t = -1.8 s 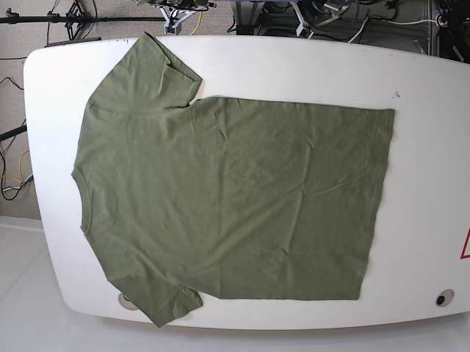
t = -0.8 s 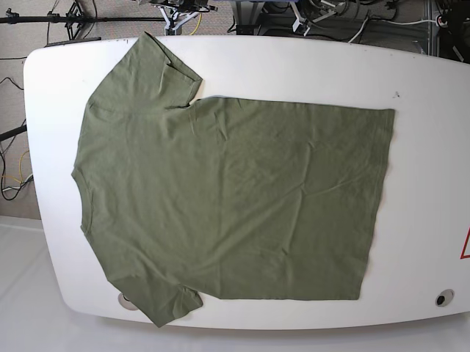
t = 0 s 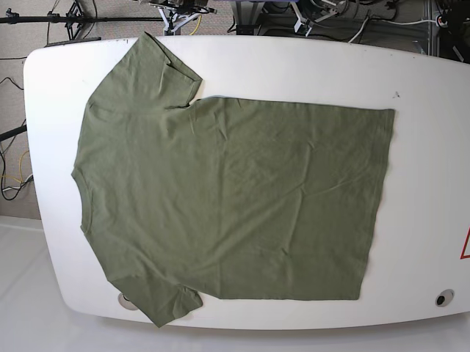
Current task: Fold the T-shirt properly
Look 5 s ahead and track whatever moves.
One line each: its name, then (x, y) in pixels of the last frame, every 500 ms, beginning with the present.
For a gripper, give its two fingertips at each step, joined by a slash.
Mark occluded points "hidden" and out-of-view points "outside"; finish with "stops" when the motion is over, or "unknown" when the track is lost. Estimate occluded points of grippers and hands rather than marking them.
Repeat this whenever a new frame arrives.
robot's left gripper: (296, 18)/(295, 17) (303, 18)/(302, 17) (333, 5)/(333, 5) (320, 13)/(319, 12) (329, 23)/(328, 23) (339, 7)/(338, 6) (372, 6)/(372, 6) (383, 27)/(382, 27) (390, 52)/(389, 52) (392, 59)/(389, 58) (400, 74)/(386, 68)
robot's right gripper: (193, 18)/(193, 18) (190, 7)/(190, 7) outside outside (165, 2)/(164, 1) outside outside (92, 20)/(92, 20) (80, 50)/(79, 51) (55, 67)/(54, 67) (62, 85)/(56, 85)

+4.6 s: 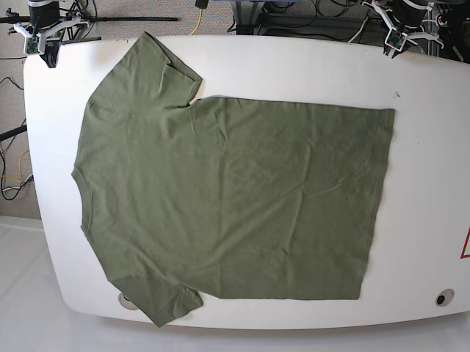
robot's left gripper: (393, 61)/(389, 59) (401, 78)/(387, 71) (400, 71)/(396, 69) (395, 74)/(388, 70) (408, 81)/(396, 76) (408, 84)/(396, 78) (408, 86)/(396, 80) (405, 86)/(393, 80) (406, 90)/(394, 84) (405, 92)/(393, 86) (416, 87)/(404, 82)
robot's right gripper: (56, 68)/(56, 69) (63, 87)/(55, 87) (78, 93)/(73, 93) (78, 109)/(73, 110) (93, 103)/(77, 103) (98, 91)/(85, 91) (108, 88)/(95, 86) (122, 93)/(109, 93) (124, 96)/(110, 95) (129, 98)/(114, 96) (130, 94)/(129, 94)

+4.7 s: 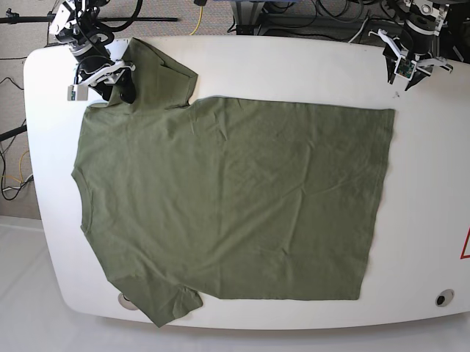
robot's left gripper: (406, 92)/(393, 87) (418, 90)/(406, 87) (431, 103)/(420, 102) (436, 117)/(420, 117) (428, 125)/(410, 125) (428, 126)/(411, 128) (412, 123)/(396, 125) (405, 124)/(390, 126) (402, 124)/(388, 126) (387, 122)/(386, 122) (386, 123)/(386, 123)
robot's right gripper: (133, 98)/(119, 96) (134, 95)/(133, 95) (135, 95)/(134, 95) (134, 95)/(133, 95) (134, 96)/(133, 96) (133, 96)/(133, 96) (134, 96)/(133, 96) stops

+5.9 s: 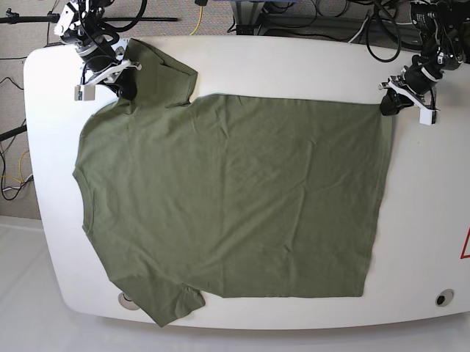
olive green T-shirt: (223, 188) (223, 185) (222, 179) (222, 166) (218, 169) (218, 188) (218, 195) (218, 197) (217, 200) (217, 203) (217, 204)
robot's left gripper: (389, 116)/(388, 116) (389, 113)/(389, 113) (389, 108)/(388, 108) (391, 101)/(390, 101) (393, 118)/(392, 118) (394, 137)/(393, 137) (394, 143)/(394, 143) (393, 148)/(393, 148) (393, 154)/(392, 154) (394, 170)/(393, 170) (395, 175)/(394, 175)
robot's right gripper: (130, 97)/(130, 96) (131, 88)/(131, 88) (126, 84)/(126, 84) (114, 78)/(113, 78) (100, 92)/(99, 92) (94, 118)/(94, 118) (92, 129)/(92, 129) (90, 133)/(89, 133) (90, 148)/(89, 148) (87, 167)/(86, 167) (85, 167)/(84, 167)

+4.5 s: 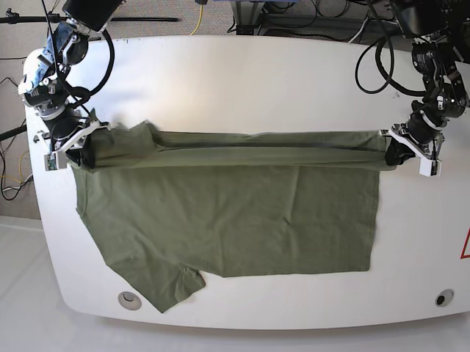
robot's left gripper: (394, 170)/(393, 170) (395, 175)/(394, 175) (400, 182)/(399, 182) (396, 184)/(396, 184) (401, 193)/(396, 193) (403, 204)/(395, 204) (404, 196)/(383, 194) (401, 198)/(385, 197) (402, 193)/(384, 191) (401, 188)/(384, 187) (400, 188)/(382, 187)
robot's right gripper: (87, 167)/(86, 167) (85, 167)/(84, 167) (87, 167)/(86, 167) (87, 171)/(86, 171) (95, 172)/(94, 172) (102, 174)/(99, 174) (104, 174)/(85, 174) (92, 182)/(78, 182) (95, 173)/(81, 173) (93, 159)/(78, 158) (90, 153)/(76, 152)

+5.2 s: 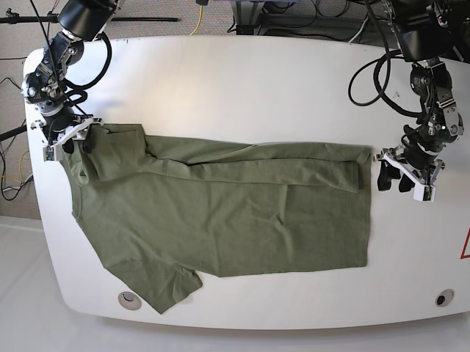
robot's left gripper: (401, 196)/(384, 195) (401, 189)/(383, 187) (400, 187)/(382, 184) (398, 182)/(380, 180) (394, 180)/(375, 178) (395, 179)/(376, 176) (393, 175)/(374, 172) (384, 170)/(379, 170) (390, 173)/(371, 171) (380, 175)/(368, 172) (385, 174)/(372, 172)
robot's right gripper: (87, 152)/(73, 152) (87, 148)/(71, 148) (86, 146)/(78, 146) (83, 148)/(81, 147) (93, 145)/(81, 143) (107, 162)/(106, 162) (97, 154)/(96, 154) (89, 149)/(88, 149) (96, 160)/(93, 159) stops

